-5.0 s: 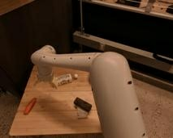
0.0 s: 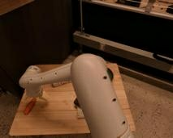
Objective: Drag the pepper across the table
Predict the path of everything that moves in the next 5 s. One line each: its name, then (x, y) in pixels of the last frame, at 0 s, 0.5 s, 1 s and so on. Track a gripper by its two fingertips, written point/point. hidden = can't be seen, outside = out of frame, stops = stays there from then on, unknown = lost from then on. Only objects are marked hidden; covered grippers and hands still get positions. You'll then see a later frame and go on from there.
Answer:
robot's right gripper: (45, 102)/(25, 102) (44, 102)/(24, 103) (44, 103)/(24, 103) (43, 103)/(24, 103) (43, 102)/(24, 102) (42, 102)/(26, 102) (43, 102)/(26, 101) (40, 103)/(20, 104) (39, 104)/(19, 106) (39, 102)/(20, 104) (42, 97)/(22, 98)

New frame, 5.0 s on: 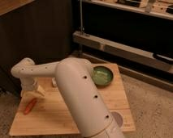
robot's right gripper: (42, 97)/(22, 98) (41, 98)/(22, 99) (41, 98)/(22, 99) (41, 98)/(22, 99) (41, 98)/(21, 100) (40, 99)/(21, 100) (40, 99)/(21, 100) (40, 99)/(21, 101) (40, 100)/(21, 101) (37, 100)/(23, 102) (37, 100)/(23, 102)

